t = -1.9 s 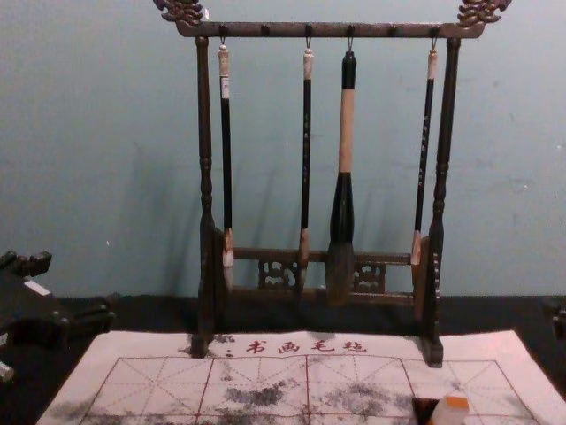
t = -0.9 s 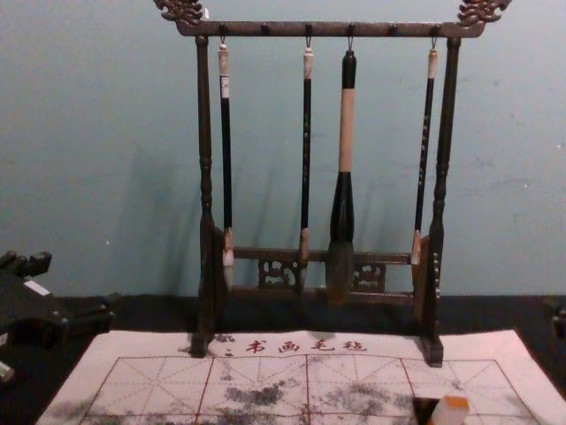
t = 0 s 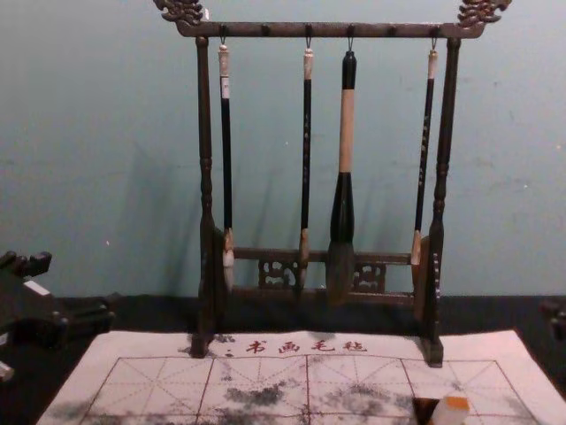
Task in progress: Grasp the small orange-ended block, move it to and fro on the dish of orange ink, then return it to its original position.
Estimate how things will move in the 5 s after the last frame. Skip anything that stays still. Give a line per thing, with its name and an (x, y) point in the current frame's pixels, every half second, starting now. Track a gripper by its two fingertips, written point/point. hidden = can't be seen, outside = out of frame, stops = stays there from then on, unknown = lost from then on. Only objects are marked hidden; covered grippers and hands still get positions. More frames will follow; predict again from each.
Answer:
small orange-ended block: (448, 417) (448, 417) (448, 417) (448, 417) (448, 417) (448, 417) (448, 417) (447, 410) (445, 402) (443, 395) (407, 398)
robot's right gripper: (547, 305)/outside (518, 347)/(564, 291) outside/(511, 353) outside/(458, 352) outside/(438, 361) outside/(436, 361) outside/(433, 369) (430, 410)/(433, 387) (433, 405)/(435, 392) (432, 375)/(434, 363) (433, 335)/(435, 323)

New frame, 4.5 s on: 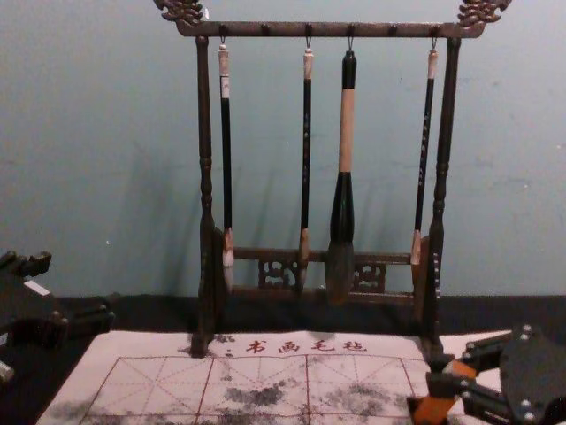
small orange-ended block: (443, 395) (407, 398) (371, 402) (334, 406) (316, 403) (306, 404) (311, 407) (323, 407) (336, 413) (336, 421) (317, 422)
robot's right gripper: (432, 375)/(434, 363) (433, 335)/(435, 323) (359, 338)/(361, 326) (314, 396)/(315, 383) (296, 390)/(299, 379) (286, 391)/(288, 380) (291, 398)/(293, 387) (303, 394)/(305, 383) (315, 406)/(317, 394) (317, 423)/(317, 410) outside/(295, 421)

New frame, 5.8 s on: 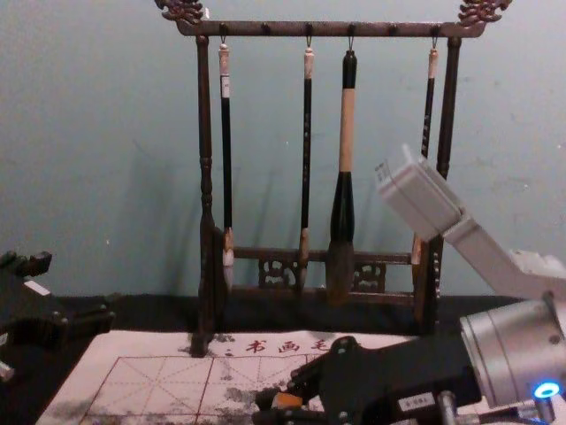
small orange-ended block: (284, 418) (293, 413) (314, 409) (333, 411) (344, 419) (325, 423) (312, 419) (300, 414) (312, 409) (329, 408) (341, 413)
robot's right gripper: (260, 417)/(262, 404) (272, 402)/(275, 391) (293, 398)/(295, 386) (315, 401)/(317, 389) (320, 415)/(322, 403) outside/(299, 420) outside/(273, 413) (273, 408)/(275, 396) (293, 392)/(295, 381) (311, 396)/(314, 385) (322, 401)/(324, 390)

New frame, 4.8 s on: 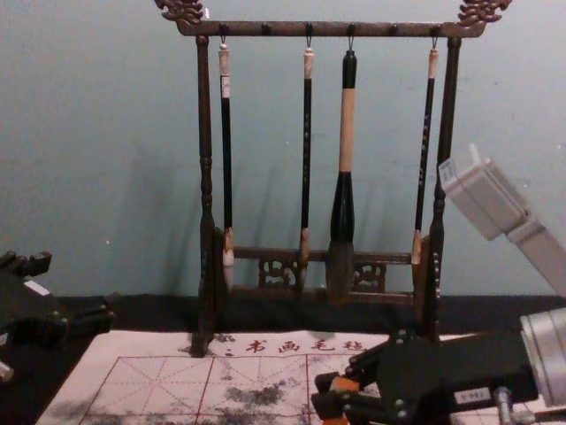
small orange-ended block: (338, 410) (347, 417) (328, 419) (310, 422) (303, 419) (300, 414) (307, 402) (329, 379) (351, 355) (382, 352) (418, 363)
robot's right gripper: (318, 399)/(320, 387) (324, 412)/(326, 400) outside/(311, 415) outside/(288, 417) (267, 420)/(269, 408) (269, 407)/(271, 395) (283, 396)/(286, 385) (296, 386)/(299, 375) (318, 343)/(320, 331) (392, 313)/(393, 301) (436, 332)/(438, 321)

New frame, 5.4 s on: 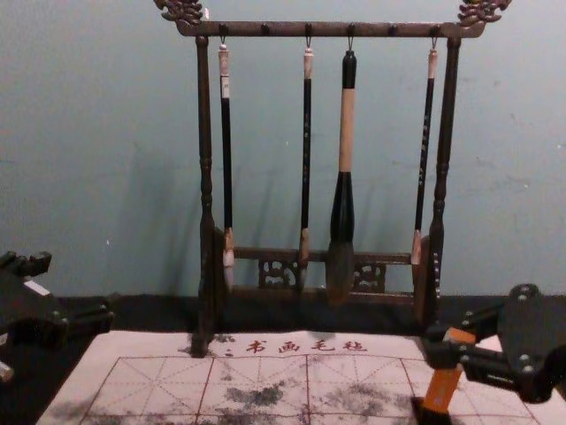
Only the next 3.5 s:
small orange-ended block: (447, 371) (442, 382) (440, 396) (440, 402) (443, 410) (448, 418) stops
robot's right gripper: (430, 348)/(432, 337) (424, 358)/(426, 347) (422, 376)/(424, 365) (420, 388)/(422, 377) (418, 391)/(421, 372) (411, 409)/(422, 357) (407, 397)/(425, 329) (457, 324)/(508, 288)

